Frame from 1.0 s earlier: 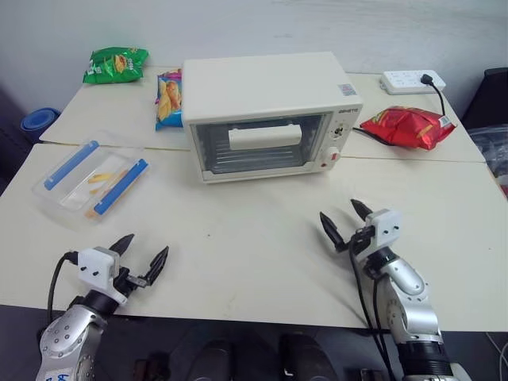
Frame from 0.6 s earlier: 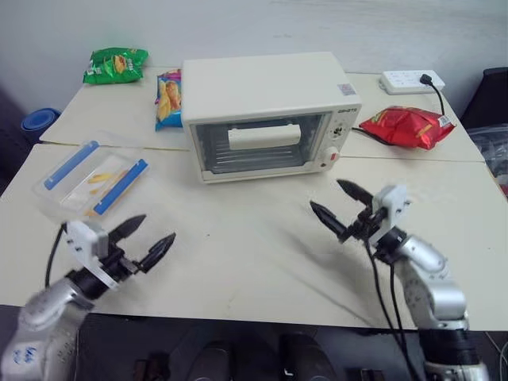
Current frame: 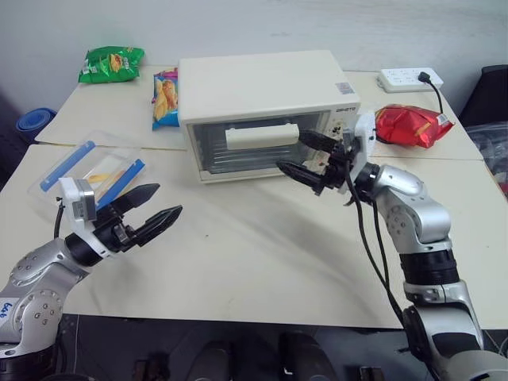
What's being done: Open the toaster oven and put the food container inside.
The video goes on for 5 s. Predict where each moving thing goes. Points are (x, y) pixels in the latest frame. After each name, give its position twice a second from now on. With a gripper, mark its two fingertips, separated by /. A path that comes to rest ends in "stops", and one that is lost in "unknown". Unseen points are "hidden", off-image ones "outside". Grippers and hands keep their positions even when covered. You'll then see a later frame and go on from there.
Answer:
glass toaster oven door: (257, 144) (258, 167) (258, 175) (266, 198) (264, 205) (264, 205) (264, 205) (263, 205) (260, 206) (268, 205) (268, 205)
clear food container with blue clips: (87, 181) (82, 182) (82, 182) (91, 180) (91, 180) (91, 180) (90, 180) (85, 183) (84, 197) (159, 201) (244, 199)
left gripper: (160, 185)/(183, 206) (149, 168)/(170, 186) (196, 152)/(198, 155) (216, 190)/(218, 194) (135, 224)/(150, 223) (25, 237)/(50, 233) (44, 199)/(50, 204) (65, 203)/(67, 208) (53, 211)/(56, 216) (113, 199)/(113, 205) (199, 184)/(199, 188)
right gripper: (276, 164)/(289, 133) (271, 204)/(284, 171) (271, 217)/(284, 183) (309, 239)/(326, 209) (313, 231)/(335, 197) (285, 224)/(304, 182) (274, 216)/(293, 174) (272, 213)/(293, 173) (282, 216)/(303, 177) (310, 228)/(333, 194) (322, 237)/(349, 206)

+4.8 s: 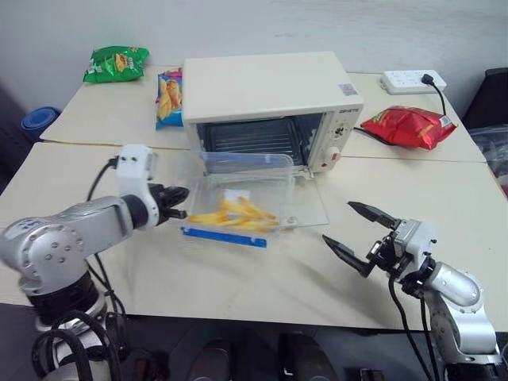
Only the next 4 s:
glass toaster oven door: (268, 205) (268, 205) (268, 205) (271, 204) (266, 205) (264, 205) (261, 205) (261, 168) (266, 143)
clear food container with blue clips: (236, 202) (256, 194) (256, 194) (263, 174) (256, 147) (256, 143) (252, 143) (254, 141) (261, 141)
left gripper: (188, 190)/(188, 195) (214, 174)/(215, 178) (179, 221)/(182, 230) (217, 204)/(219, 209) (226, 169)/(228, 172) (191, 180)/(198, 199) (172, 189)/(181, 224) (159, 201)/(171, 238) (152, 214)/(167, 249)
right gripper: (322, 234)/(348, 202) (322, 242)/(350, 211) (304, 265)/(314, 244) (286, 217)/(288, 211) (280, 170)/(282, 167) (329, 183)/(330, 179) (329, 209)/(330, 205) (319, 187)/(321, 184) (322, 204)/(326, 190)

